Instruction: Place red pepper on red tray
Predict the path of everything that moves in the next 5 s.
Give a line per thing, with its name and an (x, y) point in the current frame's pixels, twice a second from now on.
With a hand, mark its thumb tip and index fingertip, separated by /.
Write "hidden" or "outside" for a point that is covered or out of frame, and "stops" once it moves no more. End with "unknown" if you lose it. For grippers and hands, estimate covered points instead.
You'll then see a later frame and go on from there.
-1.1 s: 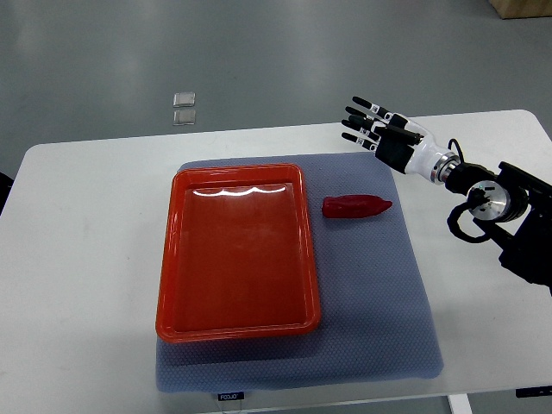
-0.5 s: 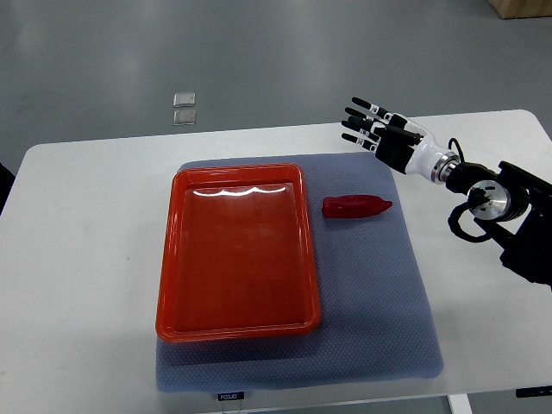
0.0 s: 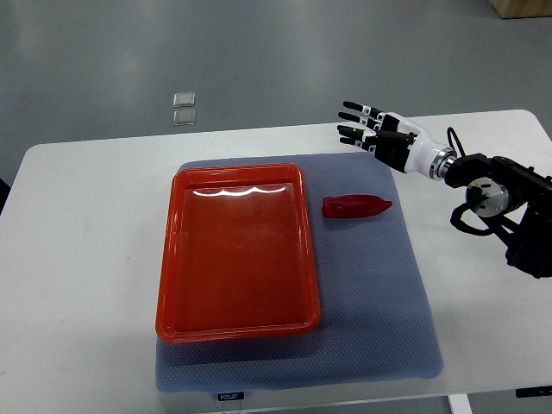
red pepper: (355, 206) (355, 206) (355, 206) (355, 206) (351, 203) (347, 192) (277, 199) (234, 225) (231, 245) (226, 241) (226, 241)
black and white robot hand: (365, 135)/(343, 103) (363, 169)/(341, 132) (361, 204)/(339, 160) (356, 220)/(333, 173) (356, 213)/(337, 189) (353, 202)/(334, 182) (286, 208)/(262, 191) (246, 235)/(213, 214) (244, 258)/(203, 228) (247, 193)/(223, 140) (336, 129)/(319, 100)

